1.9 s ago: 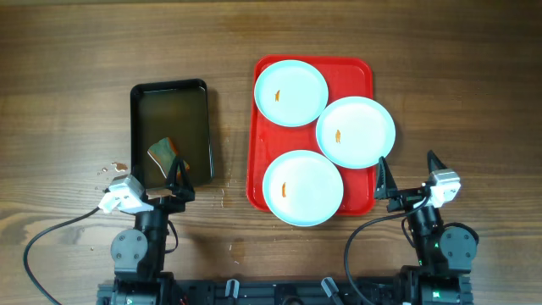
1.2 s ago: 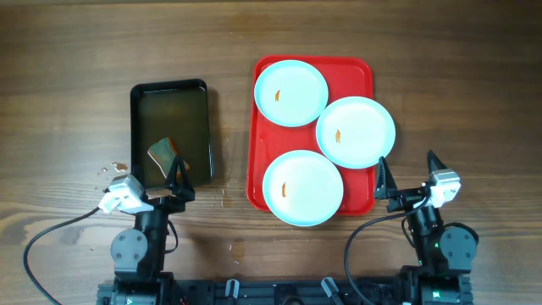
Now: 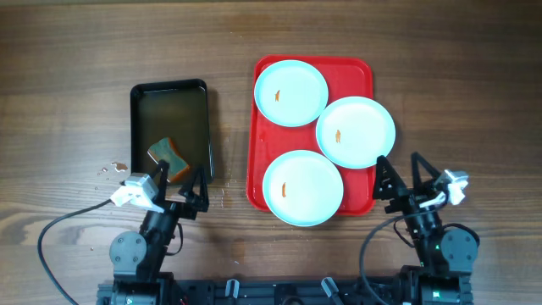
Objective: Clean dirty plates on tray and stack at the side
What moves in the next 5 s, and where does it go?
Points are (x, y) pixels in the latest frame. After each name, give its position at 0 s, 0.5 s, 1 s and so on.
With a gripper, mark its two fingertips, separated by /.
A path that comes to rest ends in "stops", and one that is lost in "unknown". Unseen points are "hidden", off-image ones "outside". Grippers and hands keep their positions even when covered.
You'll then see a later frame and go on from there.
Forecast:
green and orange sponge: (169, 159) (169, 159) (169, 160) (170, 160) (178, 152) (190, 141) (202, 135) (214, 128) (239, 137) (268, 146) (289, 155)
light blue plate: (302, 188) (302, 188) (302, 188) (302, 188) (302, 188) (302, 188) (302, 188) (302, 188) (301, 182) (303, 173) (305, 169)
light blue plate: (356, 132) (356, 132) (356, 132) (356, 132) (356, 132) (356, 132) (356, 132) (356, 132) (356, 131) (361, 120) (364, 114)
robot's left gripper: (166, 160)/(201, 164) (149, 149)/(190, 153) (155, 147)/(196, 134) (161, 159)/(184, 148) (179, 142)/(183, 141) (183, 145)/(190, 143) (179, 138)/(179, 138) (202, 125)/(203, 125) (240, 140)/(240, 140) (262, 152)/(262, 152) (302, 157)/(303, 157)
robot's right gripper: (381, 157)/(412, 154) (381, 158)/(420, 143) (367, 115)/(398, 124) (363, 128)/(392, 135) (363, 131)/(392, 137) (363, 131)/(392, 137) (363, 135)/(392, 141) (333, 182)/(355, 185) (335, 188)/(343, 191) (340, 178)/(340, 178) (341, 178)/(341, 178)

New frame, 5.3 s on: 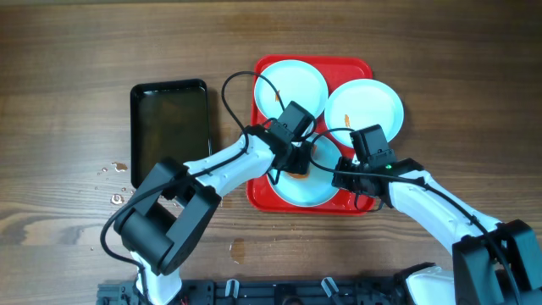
green and orange sponge: (298, 162) (276, 165) (221, 144) (171, 133) stops
light blue plate: (305, 169) (298, 173) (307, 170) (322, 157) (318, 139) (319, 135) (320, 140) (324, 149) (328, 140) (363, 136) (417, 135)
robot's left gripper: (300, 161)/(300, 161) (266, 164)/(266, 164) (216, 138)/(216, 138) (161, 131)/(161, 130) stops
robot's right gripper: (341, 178)/(341, 178) (337, 181)/(337, 181) (341, 183)/(341, 183) (363, 153)/(363, 153) (351, 127)/(351, 127) (343, 126)/(343, 126) (344, 128)/(344, 127) (351, 138)/(351, 138) (350, 137)/(350, 136) (452, 130)/(453, 130) (482, 131)/(491, 146)

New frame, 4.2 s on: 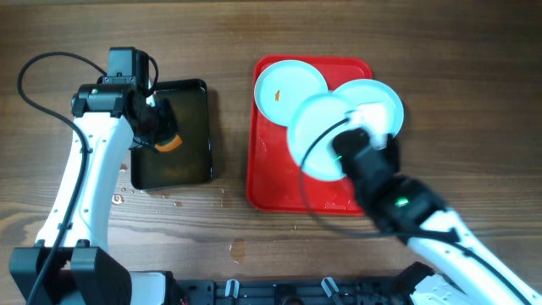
green and orange sponge: (168, 135) (169, 135) (170, 135) (171, 135) (171, 135) (171, 135) (172, 135) (174, 137) (179, 144) (184, 156) (189, 149)
light blue plate: (330, 136) (384, 136) (438, 135) (460, 135) stops
light blue plate: (364, 114) (364, 114) (364, 114) (364, 114) (363, 118) (342, 149) (326, 160) (317, 161) (315, 157) stops
robot's left gripper: (164, 131)/(164, 131) (164, 132)/(164, 131) (166, 132)/(166, 132) (168, 132)/(168, 132) (168, 132)/(168, 132) (168, 133)/(168, 133) (169, 133)/(169, 133) (171, 133)/(171, 133) (175, 138)/(176, 138) (183, 155)/(183, 155) (175, 141)/(175, 141)
robot's right gripper: (372, 128)/(372, 128) (488, 152)/(488, 152) (449, 121)/(459, 134) (399, 107)/(417, 110) (400, 120)/(400, 120) (386, 157)/(386, 157) (353, 152)/(364, 154) (349, 152)/(353, 151) (350, 164)/(350, 164) stops

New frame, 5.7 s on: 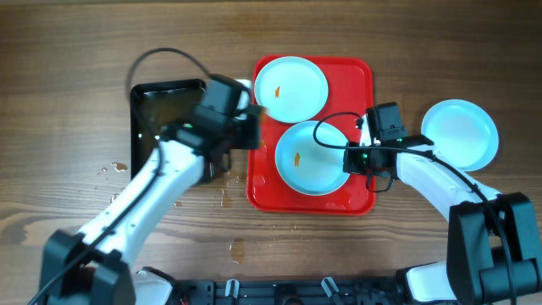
green and orange sponge: (253, 127) (275, 143) (297, 160) (274, 156) (230, 137) (181, 135) (173, 148) stops
light blue plate: (313, 158) (313, 158) (313, 159) (312, 158) (323, 155) (322, 138) (322, 129) (329, 129) (326, 130) (320, 130) (351, 121)
robot's left gripper: (254, 128)/(254, 128) (307, 151)/(307, 151) (296, 162)/(296, 162) (263, 150)/(263, 150) (228, 129)/(228, 129) (166, 141)/(166, 141) (169, 146)/(169, 146) stops
robot's right gripper: (350, 163)/(350, 163) (350, 161)/(350, 161) (350, 163)/(350, 163) (347, 167)/(348, 167) (361, 157)/(362, 157) (363, 130)/(363, 130) (351, 124)/(351, 124) (352, 125)/(352, 124) (350, 125)/(350, 125) (345, 123)/(345, 123) (371, 129)/(371, 129)

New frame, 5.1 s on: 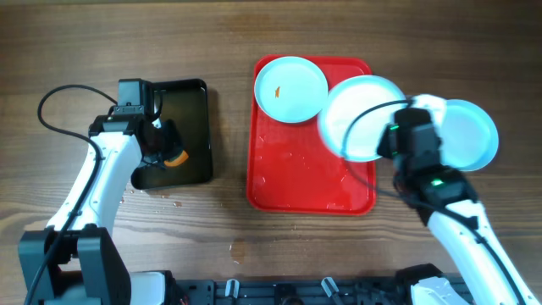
green and orange sponge: (174, 148) (175, 148) (177, 148) (177, 147) (177, 147) (177, 149) (177, 149) (182, 154) (190, 151) (228, 136) (298, 147)
light blue plate: (363, 118) (440, 129) (460, 134) stops
light blue plate: (291, 89) (291, 89) (291, 89) (303, 105) (318, 126) (327, 138) (319, 154) (315, 156) stops
robot's left gripper: (172, 147)/(172, 147) (172, 147)/(172, 147) (174, 147)/(174, 147) (175, 147)/(175, 147) (175, 147)/(175, 147) (175, 150)/(175, 150) (175, 150)/(175, 150) (182, 150)/(182, 150) (186, 162)/(186, 162) (232, 130)/(232, 130) (306, 149)/(306, 149)
robot's right gripper: (397, 127)/(397, 127) (484, 159)/(485, 163) (350, 116)/(370, 118) (309, 99)/(321, 97) (328, 150)/(334, 150) (363, 145)/(375, 147) (357, 153)/(358, 153) (349, 154)/(351, 154) stops

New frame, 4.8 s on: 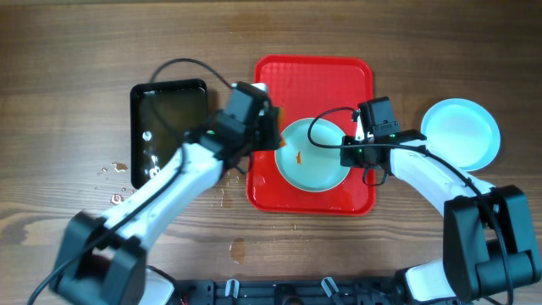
green and orange sponge: (274, 128) (303, 156) (275, 152) (234, 141) (207, 148) (184, 160) (160, 172) stops
light blue plate: (313, 155) (312, 154) (311, 155) (310, 156) (316, 149) (322, 140) (329, 131) (329, 129) (328, 127) (322, 128) (317, 137)
robot's left gripper: (277, 130)/(277, 130) (311, 160)/(311, 160) (274, 150)/(274, 150) (244, 135)/(244, 135) (158, 155)/(160, 155) (135, 165)/(174, 148) stops
robot's right gripper: (349, 154)/(350, 154) (350, 155)/(350, 155) (344, 162)/(345, 162) (347, 163)/(347, 163) (361, 150)/(361, 150) (357, 119)/(358, 119) (350, 122)/(350, 122) (350, 120)/(350, 120) (350, 119)/(351, 119) (342, 121)/(342, 121) (371, 123)/(371, 123)

